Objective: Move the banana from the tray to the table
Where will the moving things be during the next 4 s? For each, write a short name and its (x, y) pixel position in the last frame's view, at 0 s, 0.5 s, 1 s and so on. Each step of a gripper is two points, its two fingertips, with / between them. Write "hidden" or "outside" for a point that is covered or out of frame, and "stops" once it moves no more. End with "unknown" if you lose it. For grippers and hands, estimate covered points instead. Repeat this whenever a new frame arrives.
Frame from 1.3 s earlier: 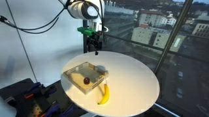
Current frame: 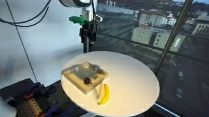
gripper: (90, 47)/(83, 43) (90, 44)/(82, 41) (89, 41)/(81, 38) (87, 38)/(79, 35) (86, 36)/(78, 33) (85, 35)/(77, 32) (83, 35)/(75, 32) stops

